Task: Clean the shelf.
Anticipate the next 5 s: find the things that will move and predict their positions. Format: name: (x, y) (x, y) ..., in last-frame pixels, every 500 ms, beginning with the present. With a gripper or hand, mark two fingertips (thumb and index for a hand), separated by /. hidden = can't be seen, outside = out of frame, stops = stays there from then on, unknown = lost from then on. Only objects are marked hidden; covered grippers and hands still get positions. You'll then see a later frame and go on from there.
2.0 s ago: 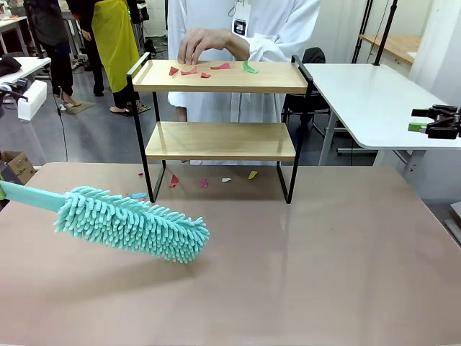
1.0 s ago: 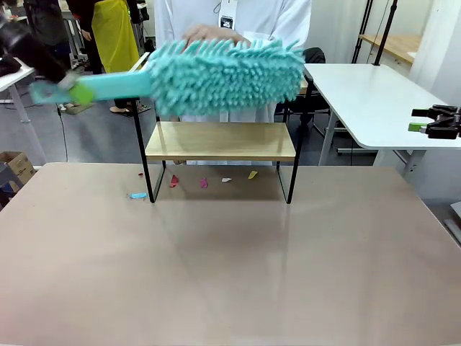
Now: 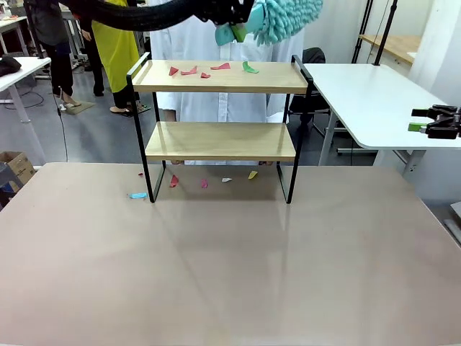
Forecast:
teal microfiber duster: (277, 16) (280, 17) (280, 44) (285, 66) (282, 75) (250, 71) (179, 62) (116, 48) (95, 50) (121, 67) (166, 85)
red triangular paper scrap: (174, 71) (174, 71) (174, 71) (174, 71) (174, 71) (174, 71) (152, 90) (128, 143) (137, 169) stops
pink paper strip: (189, 71) (189, 71) (189, 71) (189, 71) (189, 71) (186, 71) (161, 94) (149, 162) (169, 195) stops
small red paper scrap: (205, 75) (205, 75) (205, 75) (205, 75) (205, 75) (205, 75) hidden (142, 130) (156, 148) stops
wide pink paper strip: (221, 66) (221, 66) (221, 66) (221, 66) (221, 66) (221, 66) hidden (138, 167) (153, 234) (153, 239) (153, 239)
green paper scrap: (249, 68) (249, 68) (249, 68) (249, 68) hidden hidden hidden (97, 149) (96, 169) (96, 182) (96, 182)
robot's left gripper: (242, 36)/(235, 36) (244, 30)/(237, 30) (274, 58)/(266, 59) (286, 74)/(279, 75) (286, 92)/(279, 93) (261, 87)/(255, 88) (180, 83)/(173, 82) (87, 67)/(79, 65) (83, 61)/(74, 59) (101, 30)/(93, 28) (118, 46)/(113, 44)

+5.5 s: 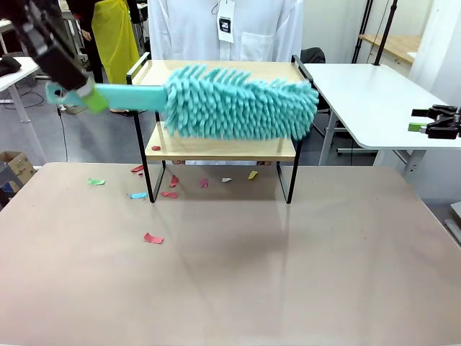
teal microfiber duster: (210, 102) (159, 191) (132, 216) (134, 219) (135, 219) (135, 219) (135, 219) (135, 219) (137, 218) (201, 188) (223, 183)
hand on the left: (183, 156)/(180, 164) (184, 156)/(181, 164) (184, 156)/(181, 164) (184, 156)/(181, 164) (198, 155)/(192, 163) (231, 153)/(225, 163) (234, 174)/(228, 177) (234, 174)/(228, 177) (234, 174)/(228, 177) (233, 170)/(228, 176) (210, 144)/(205, 156)
robot's left gripper: (100, 106)/(99, 102) (61, 176)/(62, 172) (36, 197)/(36, 193) (39, 199)/(40, 195) (39, 199)/(40, 195) (39, 199)/(40, 195) (39, 199)/(40, 195) (39, 199)/(40, 195) (42, 199)/(42, 195) (128, 189)/(126, 187) (173, 199)/(169, 197)

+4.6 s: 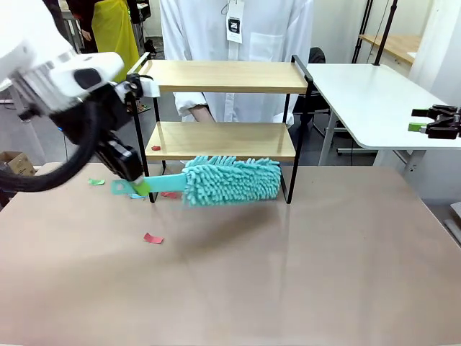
teal microfiber duster: (214, 182) (226, 184) (242, 186) (253, 183) (248, 182) (256, 186) (265, 190) (266, 192) (266, 194) (249, 193) (233, 190)
hand on the left: (233, 169)/(228, 175) (210, 144)/(205, 156) outside outside outside outside outside outside (185, 156)/(182, 164) stops
robot's left gripper: (141, 191)/(138, 190) (179, 202)/(175, 201) (216, 202)/(211, 201) (223, 205)/(218, 204) (243, 206)/(238, 206) (248, 210)/(243, 210) (259, 218)/(254, 218) (259, 227)/(254, 227) (259, 228)/(254, 228) (244, 228)/(238, 228) (215, 221)/(210, 221)

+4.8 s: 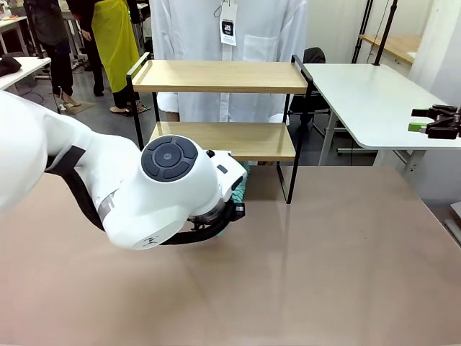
teal microfiber duster: (233, 190) hidden (155, 184) (177, 181) (200, 179) (251, 186) (228, 191) (148, 219) (119, 214) (114, 216) (117, 214)
robot's left gripper: (227, 222)/(222, 222) (188, 218)/(183, 219) (147, 201)/(141, 201) (151, 201)/(145, 201) (186, 194)/(181, 194) (218, 208)/(213, 207) (171, 193)/(168, 192) (71, 214)/(69, 210) (19, 185)/(18, 180) (18, 195)/(18, 190) (17, 195)/(17, 190)

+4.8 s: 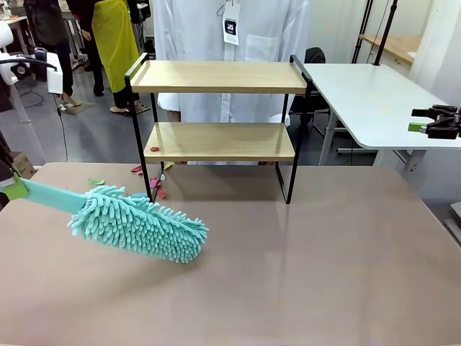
teal microfiber duster: (114, 218) (123, 209) (150, 195) (201, 178) (231, 176) (232, 183) stops
robot's left gripper: (17, 195)/(17, 190) (17, 195)/(17, 190) (55, 180)/(55, 175) (107, 169)/(107, 165) (141, 182)/(142, 178) (138, 187)/(139, 183) stops
robot's right gripper: (412, 114)/(410, 126) (412, 114)/(410, 126) (395, 97)/(404, 110) (377, 95)/(396, 100) (359, 117)/(373, 121) (360, 117)/(374, 121) (330, 155)/(344, 169) (317, 171)/(328, 189) (308, 172)/(323, 190) (302, 177)/(318, 195) (284, 176)/(300, 195)

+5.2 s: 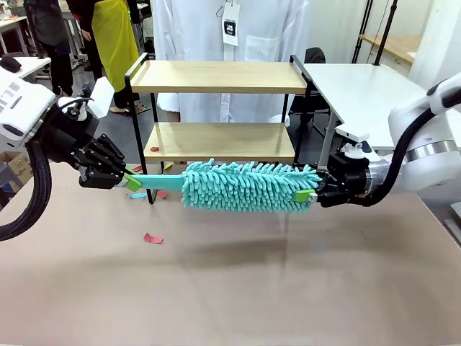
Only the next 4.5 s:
teal microfiber duster: (230, 186) (230, 186) (230, 185) (230, 186) (230, 187) (230, 188) (231, 183) (240, 155) (268, 84) (313, 18)
robot's left gripper: (138, 186)/(139, 182) (138, 186)/(138, 182) (137, 186)/(138, 182) (136, 189)/(138, 179) (130, 194)/(136, 168) (95, 156)/(103, 127) (29, 151)/(42, 119) (39, 153)/(52, 122) stops
robot's right gripper: (277, 178)/(294, 196) (274, 185)/(281, 193) (275, 186)/(279, 190) (276, 188)/(279, 191) (276, 188)/(279, 192) (277, 189)/(280, 192) (277, 189)/(280, 192) (283, 171)/(286, 174) (315, 98)/(318, 102) (367, 29)/(366, 31)

